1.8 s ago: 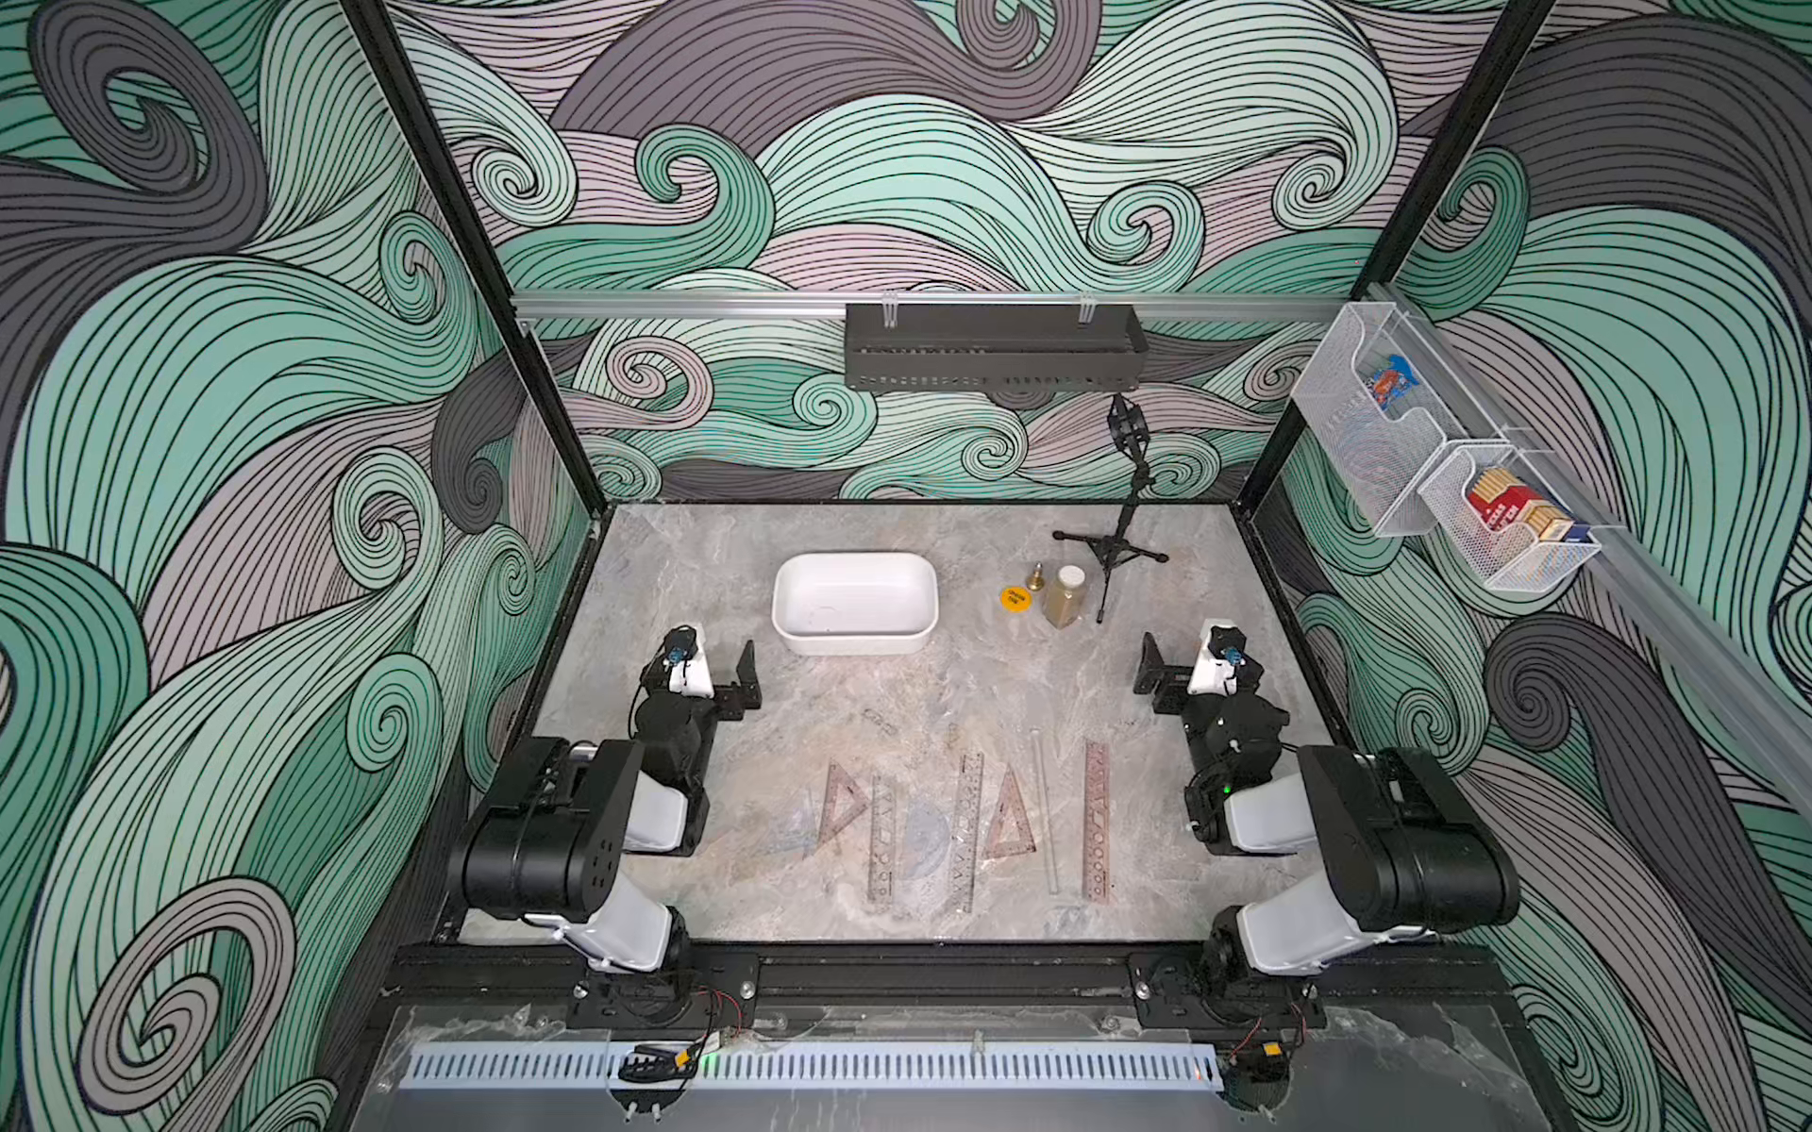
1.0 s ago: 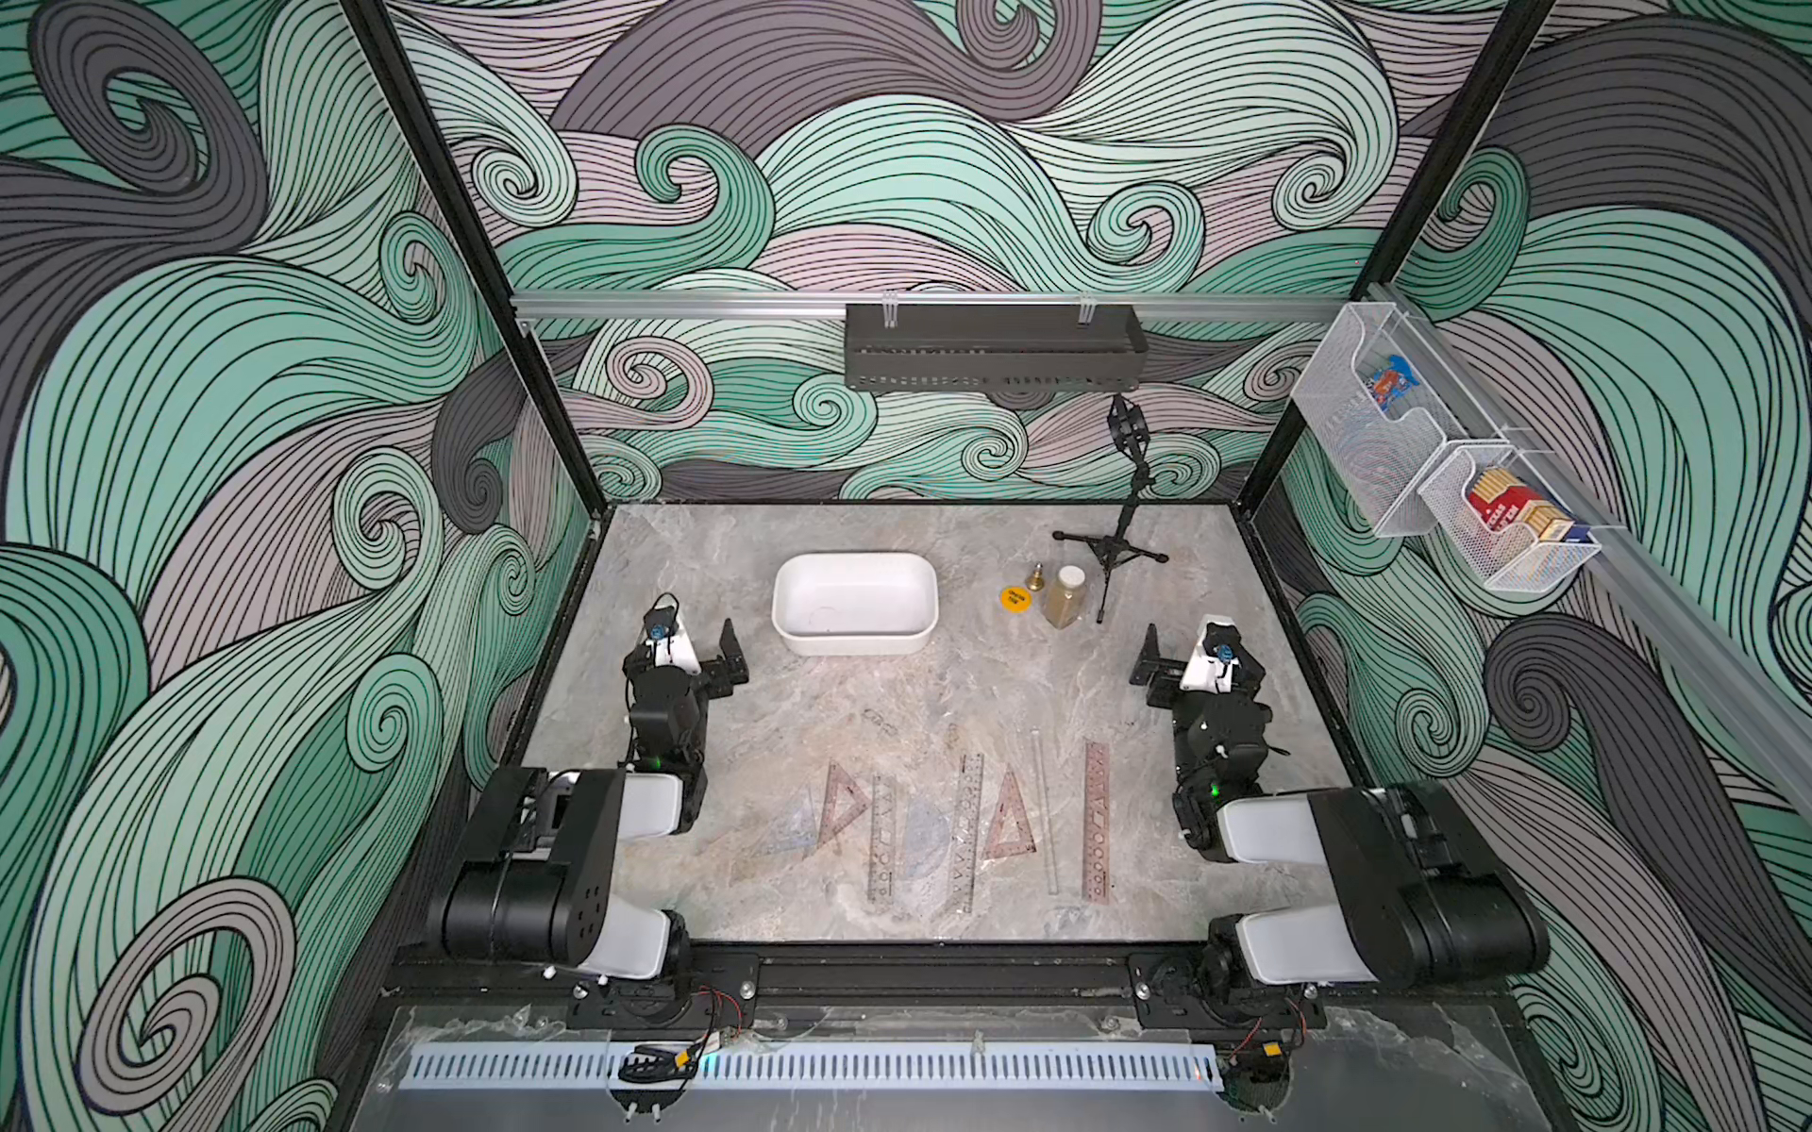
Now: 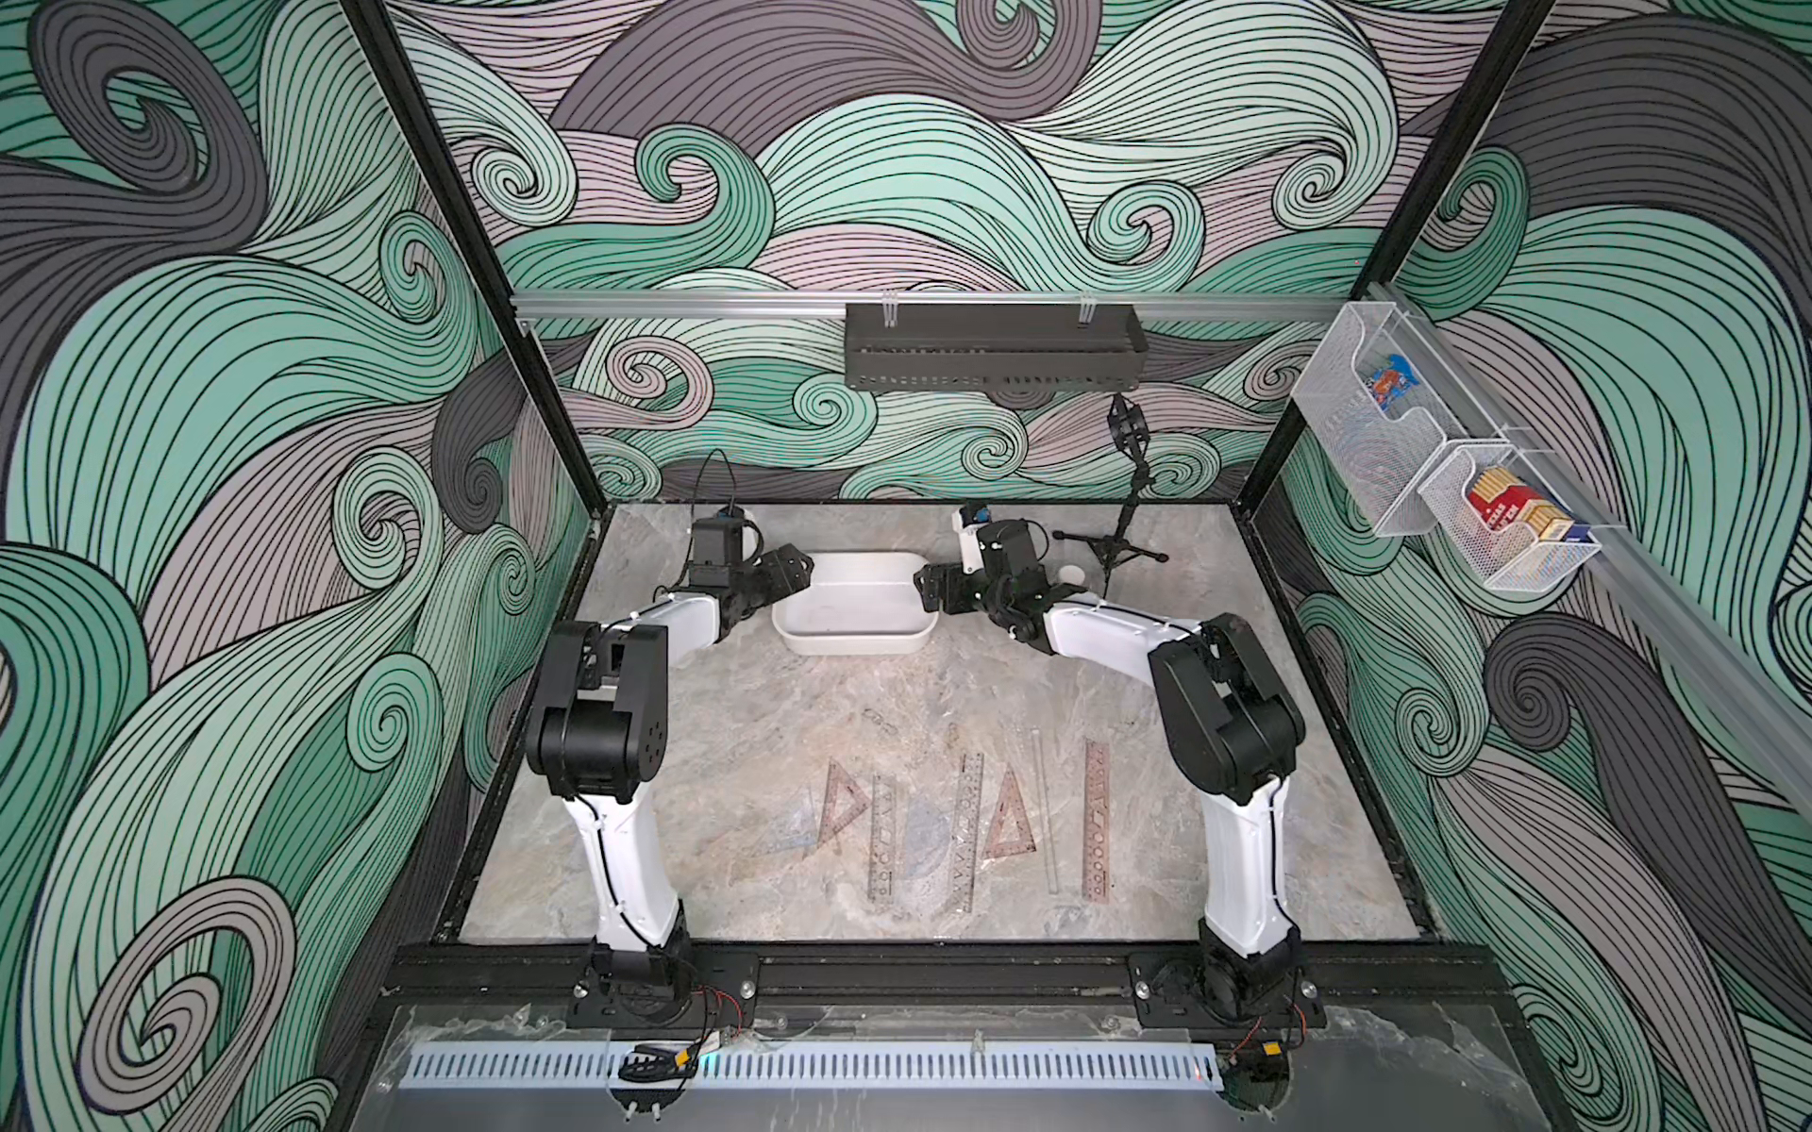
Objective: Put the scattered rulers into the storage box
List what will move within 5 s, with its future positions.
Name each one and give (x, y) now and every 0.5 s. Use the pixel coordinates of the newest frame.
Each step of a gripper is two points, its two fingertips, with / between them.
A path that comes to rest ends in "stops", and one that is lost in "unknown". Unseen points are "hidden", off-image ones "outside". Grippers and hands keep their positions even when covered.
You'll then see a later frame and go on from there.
white storage box: (855, 603) (867, 617) (879, 631) stops
thin clear straight ruler: (1045, 812) (1045, 812) (1045, 812) (1045, 812) (1045, 812) (1045, 812) (1044, 808) (1042, 802) (944, 695) (887, 644) (874, 648)
robot's left gripper: (773, 581)/(812, 562) (801, 604)/(836, 586) (809, 629)/(843, 612) (803, 634)/(840, 616) (777, 639)/(821, 622) (773, 671)/(819, 656) (771, 681)/(819, 667) stops
robot's right gripper: (916, 578)/(968, 572) (922, 598)/(953, 595) (934, 614)/(965, 611) (941, 639)/(978, 635) (1007, 674)/(1044, 673) (1021, 787)/(1049, 785) (1034, 800)/(1050, 799) (1043, 792)/(1051, 792) (935, 620)/(942, 614) (883, 615)/(886, 608) (884, 633)/(886, 626)

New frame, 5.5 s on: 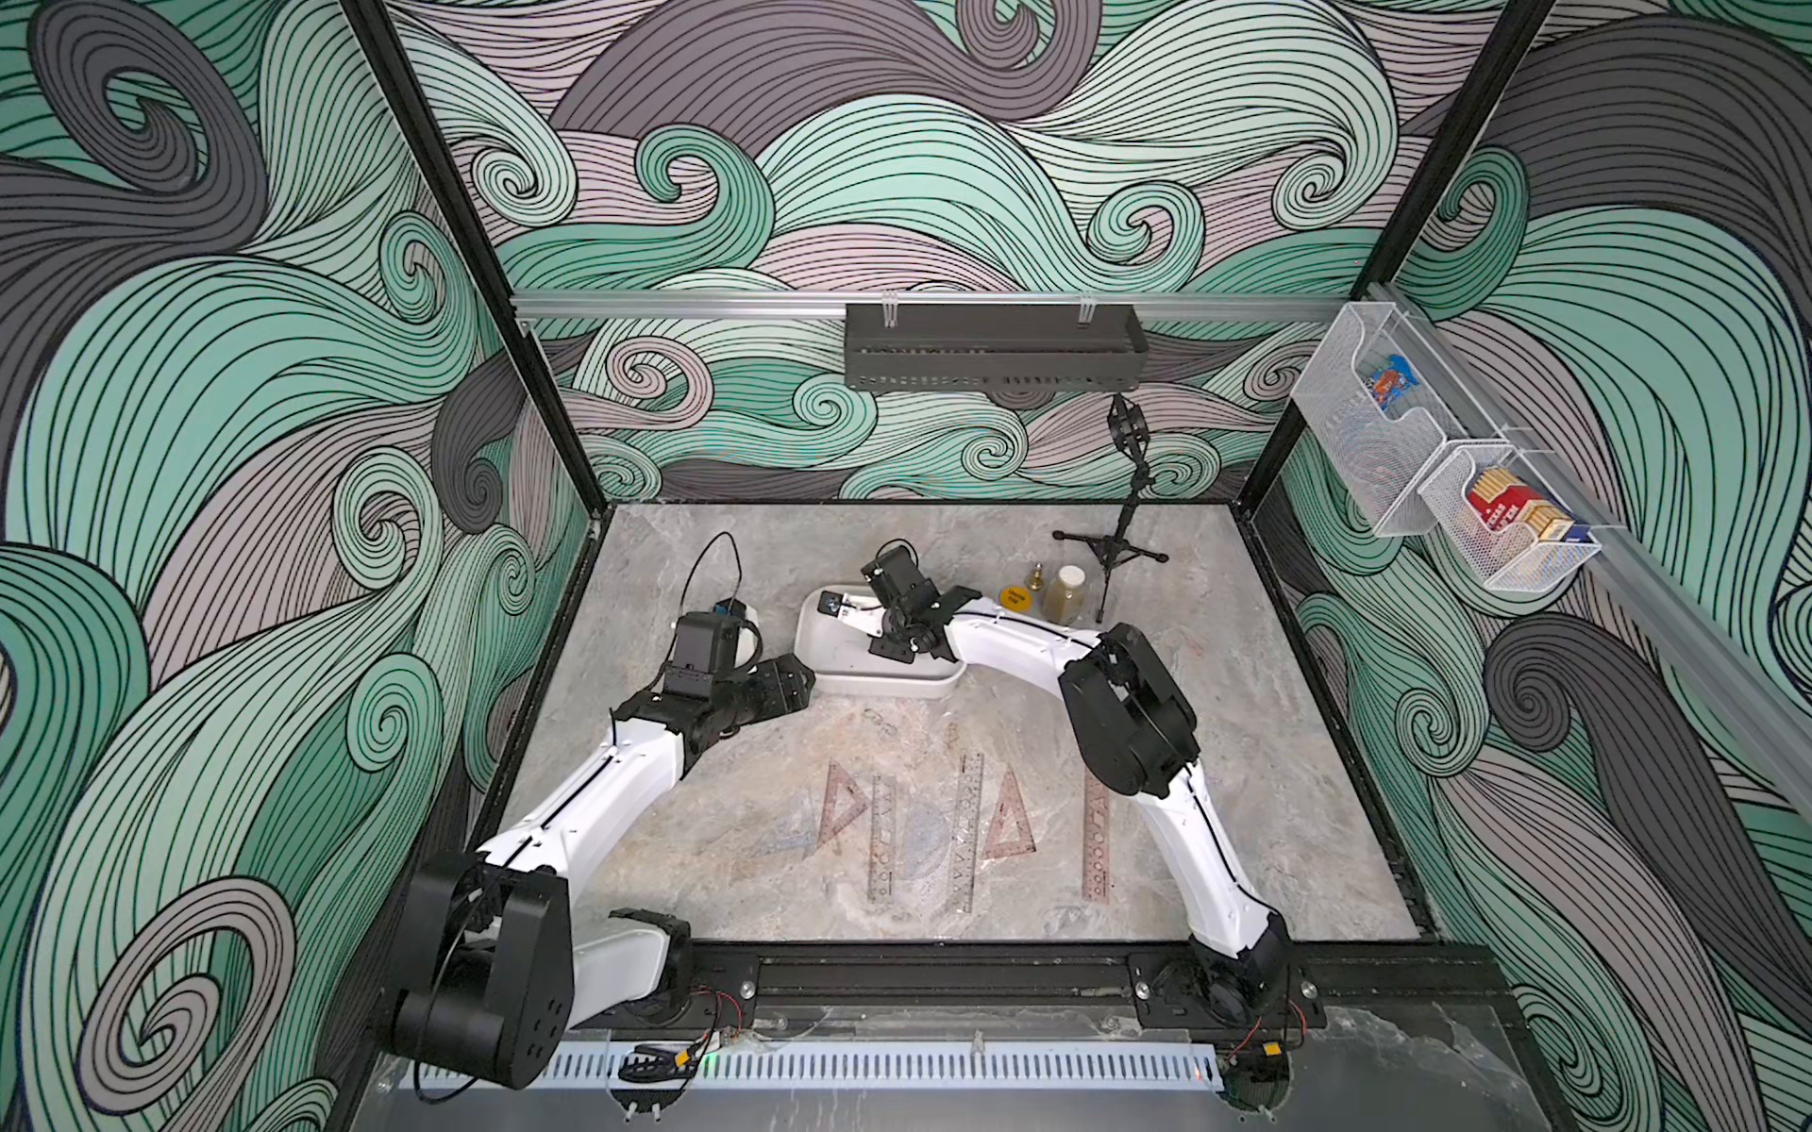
robot's left gripper: (766, 692)/(814, 678) (766, 692)/(813, 678) (780, 700)/(824, 685) (784, 708)/(828, 692) (786, 710)/(828, 694) (789, 710)/(832, 694) (806, 729)/(846, 715) (805, 732)/(845, 717) (805, 732)/(846, 717) (808, 733)/(848, 718) (836, 747)/(865, 737)
robot's right gripper: (881, 625)/(883, 616) (869, 613)/(875, 597) (886, 694)/(900, 681) (894, 707)/(908, 696) (900, 696)/(914, 686) (904, 683)/(918, 675) (915, 832)/(932, 810) (918, 886)/(944, 845) (926, 870)/(954, 830) (939, 809)/(969, 775) (934, 751)/(959, 732)

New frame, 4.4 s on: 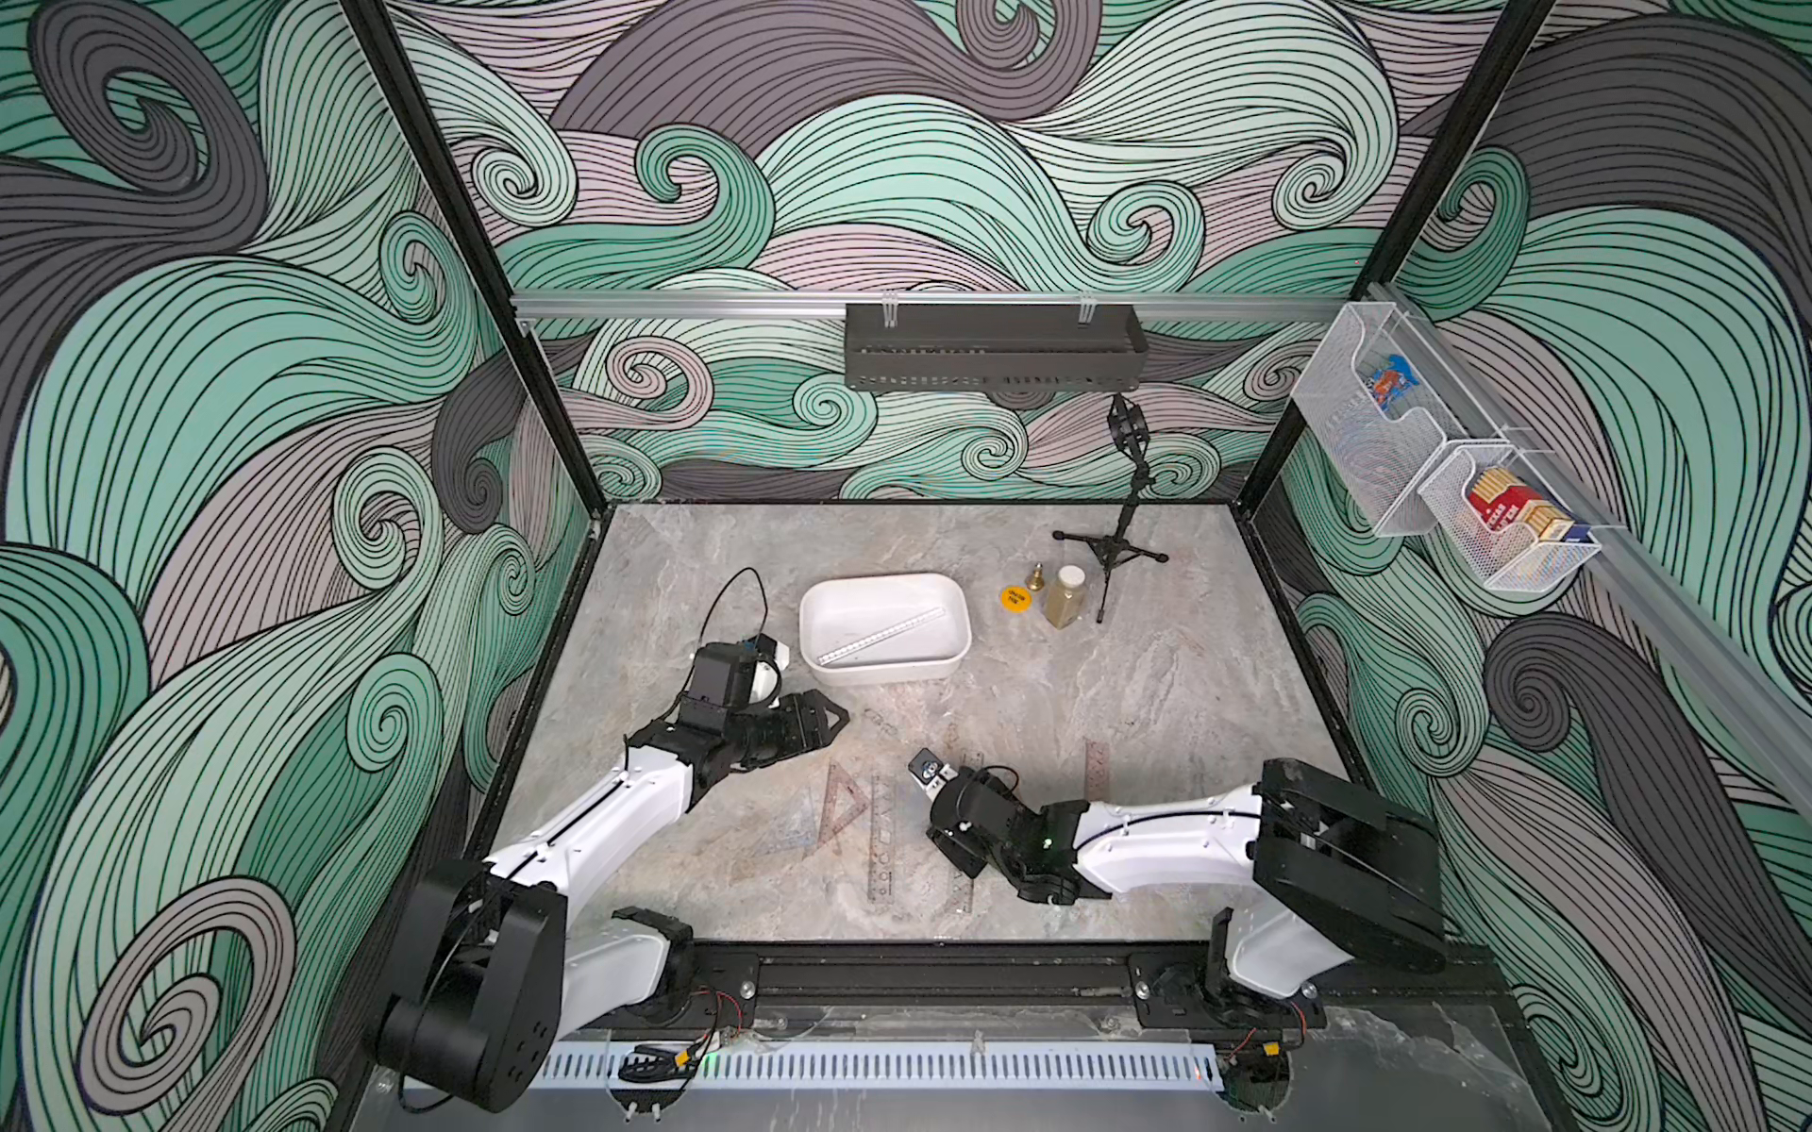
clear bluish protractor: (915, 812) (912, 808) (912, 807) (912, 803) (910, 795) (910, 784) stops
robot's left gripper: (807, 733)/(847, 718) (825, 740)/(858, 728) (852, 757)/(877, 749) (849, 760)/(876, 751) (848, 759)/(876, 750) (861, 748)/(889, 738) (867, 743)/(895, 735) (864, 740)/(899, 730) (872, 740)/(905, 732) (882, 756)/(908, 749) (881, 761)/(908, 754)
robot's right gripper: (936, 822)/(966, 787) (931, 755)/(962, 730) (921, 799)/(931, 789) (906, 855)/(912, 847) (906, 818)/(914, 810) (914, 755)/(917, 752) (926, 748)/(929, 745) (929, 745)/(932, 743) (928, 746)/(930, 744) stops

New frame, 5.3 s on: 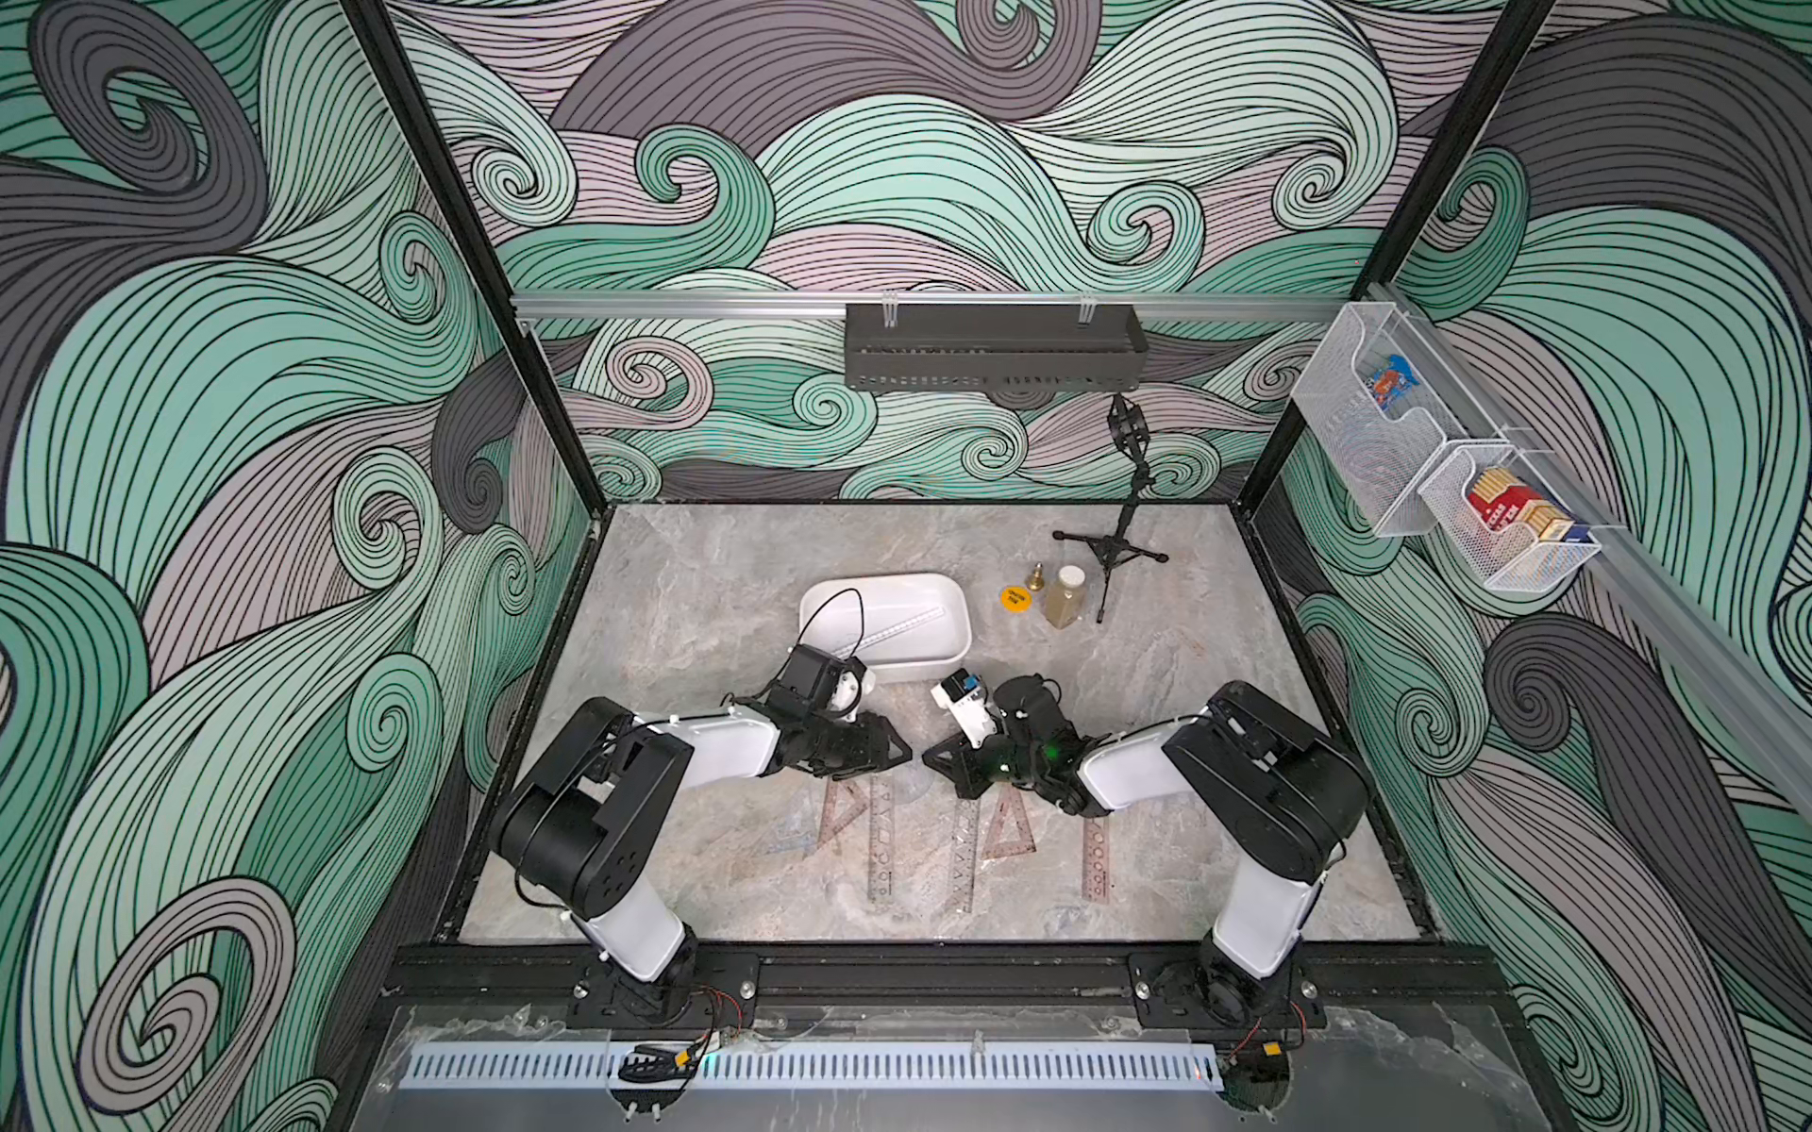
clear bluish protractor: (915, 775) (916, 775) (917, 775) (917, 775) (917, 775) (917, 775) (919, 775) (920, 775) (927, 761) (938, 716) (928, 675)
robot's left gripper: (884, 764)/(911, 757) (889, 763)/(916, 757) (890, 763)/(916, 756) (890, 763)/(917, 756) (893, 763)/(920, 756) (888, 762)/(916, 756) (891, 762)/(918, 756) (903, 765)/(922, 760) (919, 755)/(922, 754) (938, 703)/(939, 702) (932, 692)/(934, 691)
robot's right gripper: (925, 760)/(926, 759) (926, 762)/(928, 761) (928, 763)/(929, 762) (929, 764)/(931, 762) (930, 764)/(931, 762) (930, 764)/(932, 762) (933, 763)/(935, 762) (933, 763)/(935, 762) (951, 750)/(955, 748) (958, 692)/(963, 691) (949, 682)/(949, 683)

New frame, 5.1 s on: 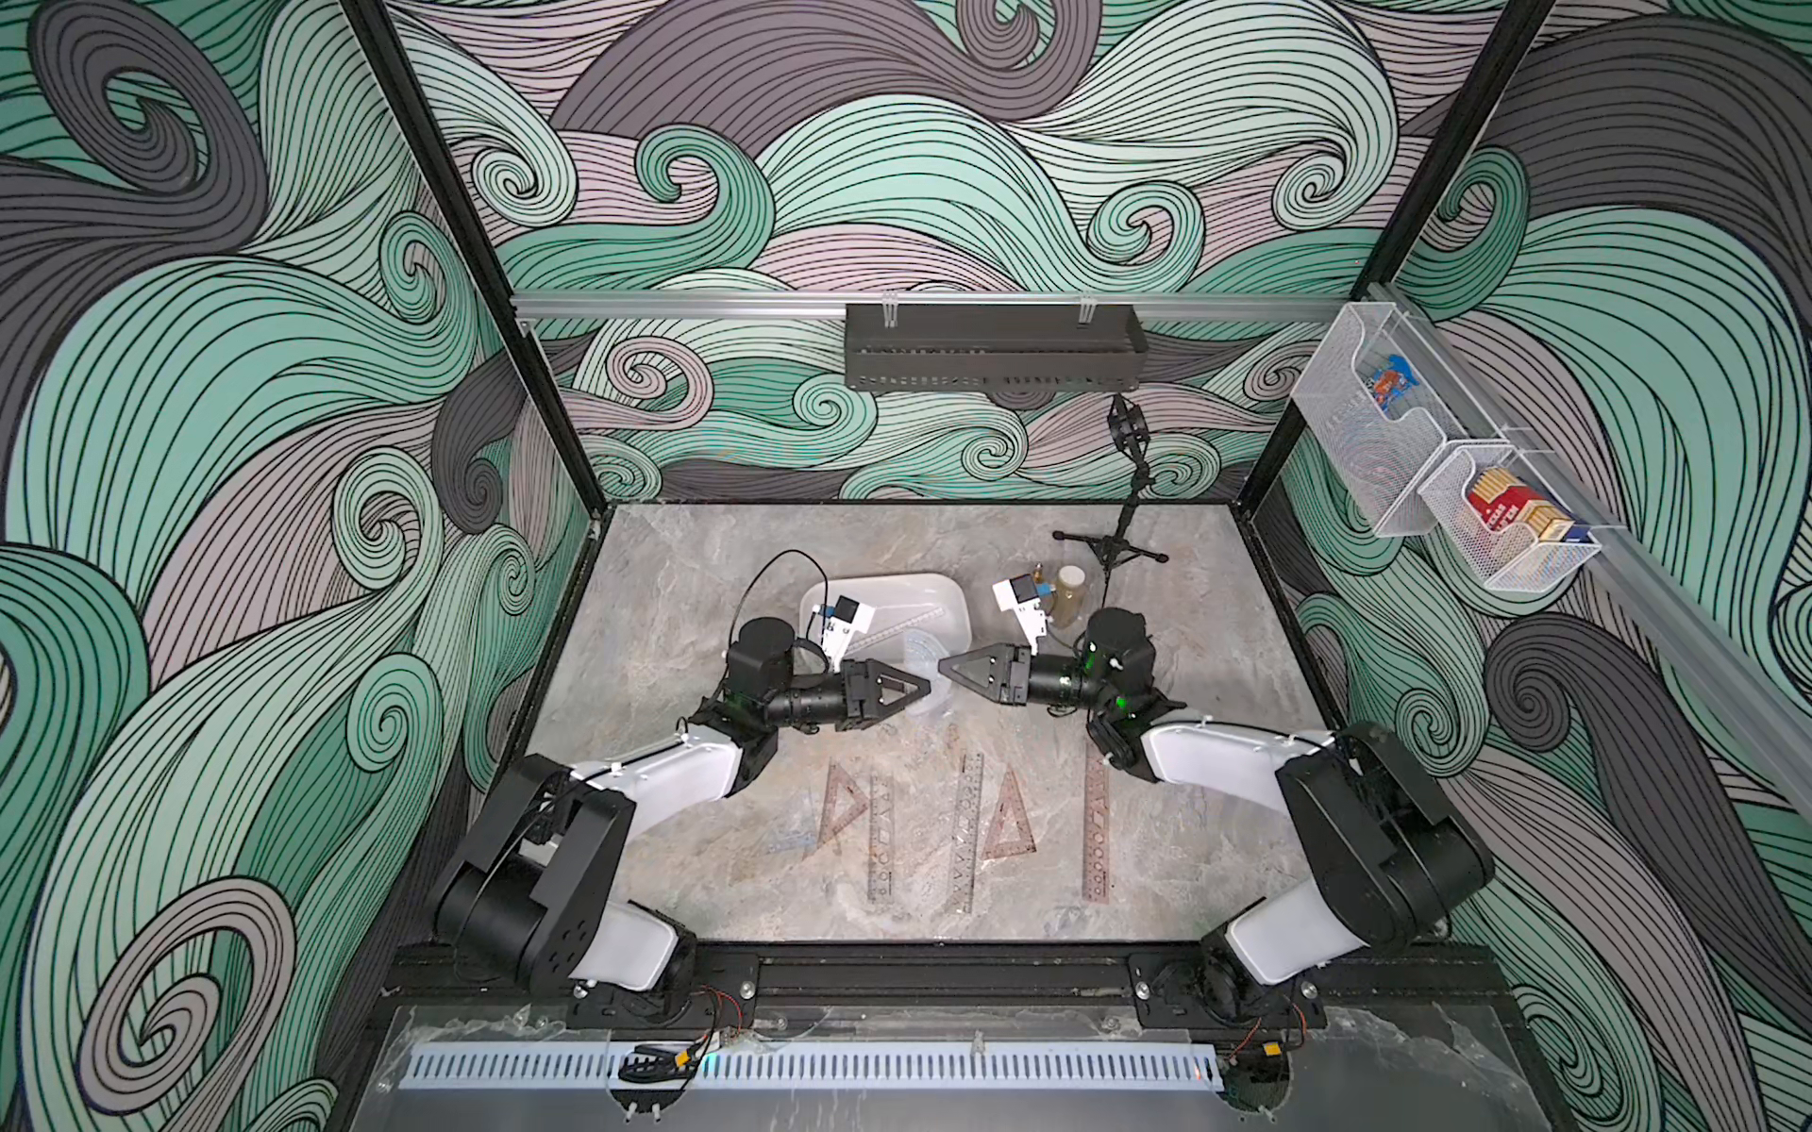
clear bluish protractor: (923, 668) (889, 617) (875, 640) stops
robot's left gripper: (919, 694)/(927, 688) (830, 681)/(858, 668) (825, 690)/(856, 677) (827, 691)/(857, 677) (827, 691)/(857, 678) (861, 747)/(891, 737) (878, 775)/(907, 764) stops
robot's right gripper: (940, 665)/(941, 665) (897, 598)/(898, 598) (884, 624)/(886, 624) (882, 619)/(886, 619) (886, 616)/(899, 614) (944, 743)/(961, 735) (966, 828)/(987, 817) (958, 829)/(980, 819) (935, 806)/(956, 797) (945, 878)/(958, 866) (941, 857)/(958, 844)

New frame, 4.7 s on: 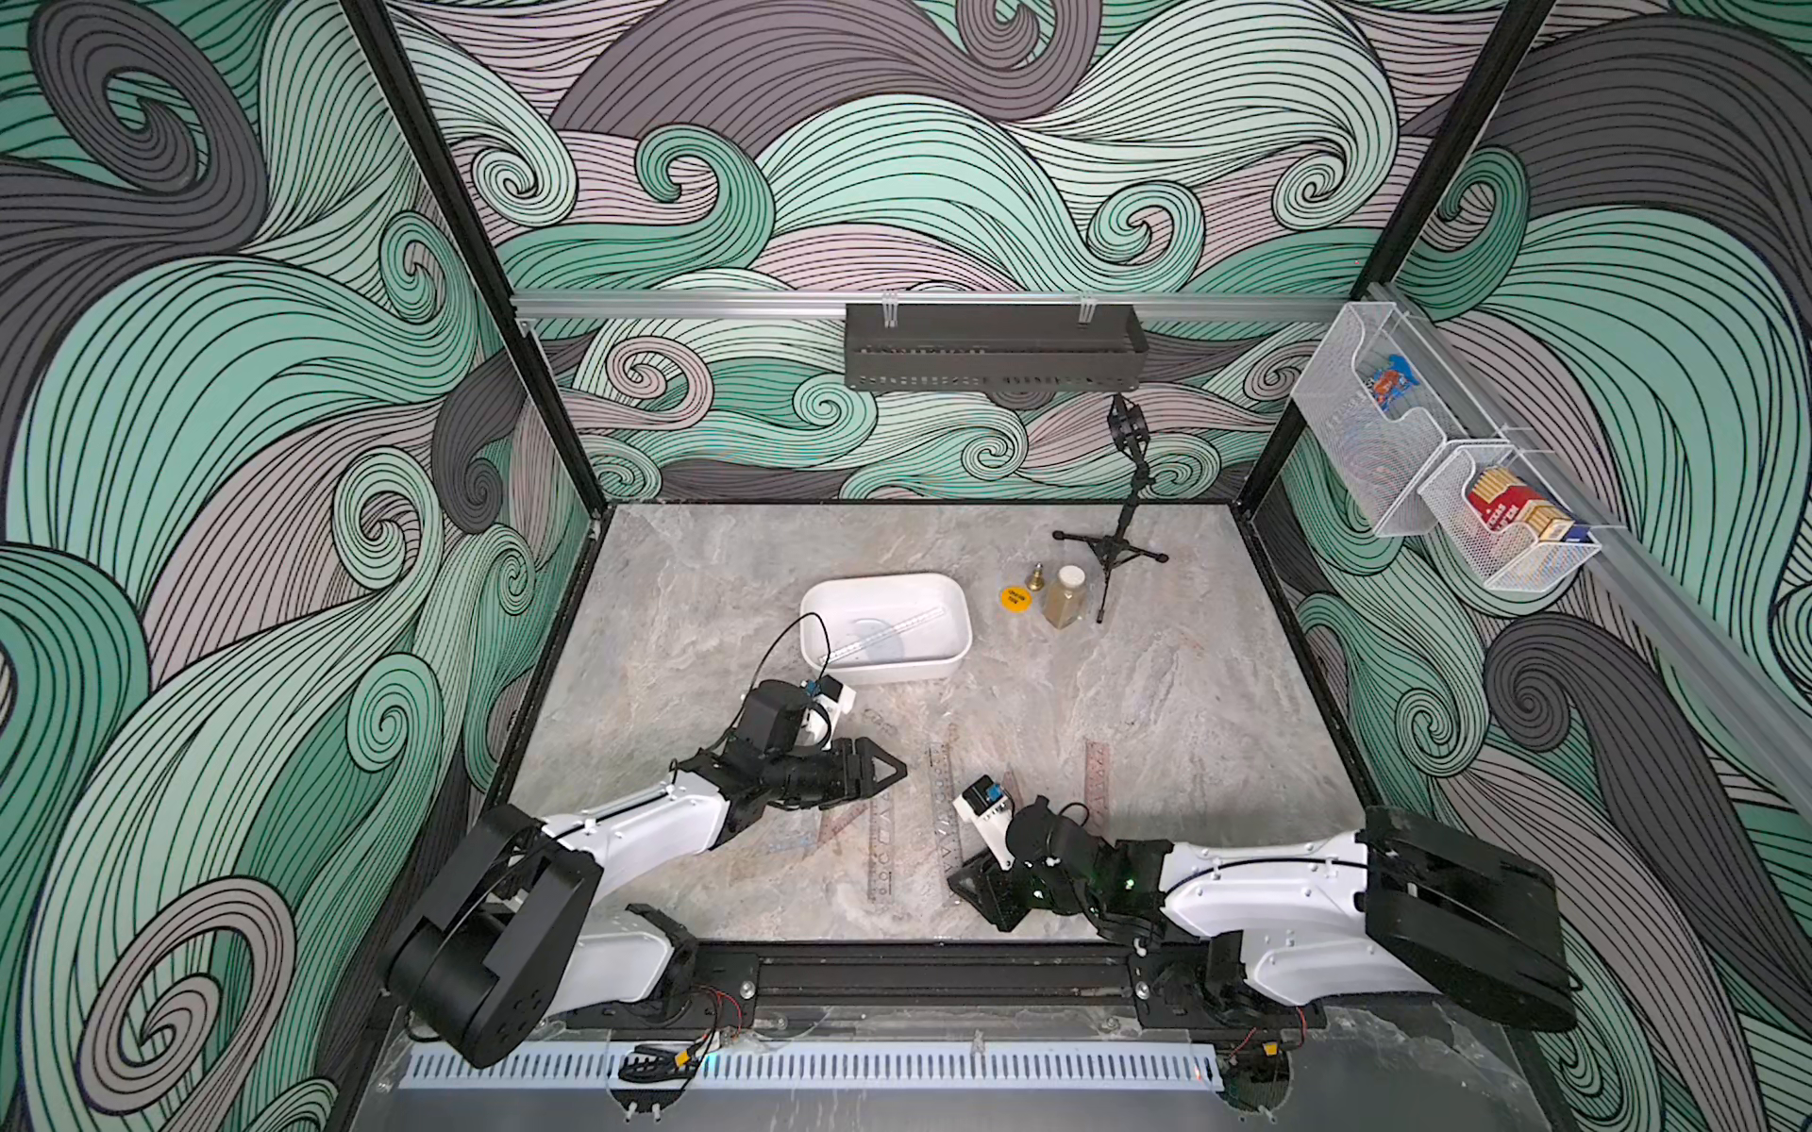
clear stencil ruler: (948, 824) (943, 824) (943, 824) (943, 824) (939, 822) (936, 819) (941, 811) (949, 784) (930, 692) (895, 591) (877, 618)
robot's left gripper: (876, 781)/(905, 772) (890, 795)/(912, 788) (907, 798)/(928, 793) (911, 800)/(934, 794) (924, 792)/(945, 788) (937, 795)/(940, 795) (961, 768)/(963, 769) (968, 764)/(969, 764) (901, 693)/(946, 696) (815, 644)/(879, 640) (809, 652)/(873, 648)
robot's right gripper: (951, 885)/(967, 871) (948, 819)/(959, 812) (947, 791)/(949, 790) (943, 791)/(944, 790) (943, 786)/(944, 785) (945, 785)/(947, 785) (967, 735)/(980, 725) (967, 721)/(971, 717) (950, 645)/(951, 645) (933, 526)/(934, 527) (899, 570)/(901, 571)

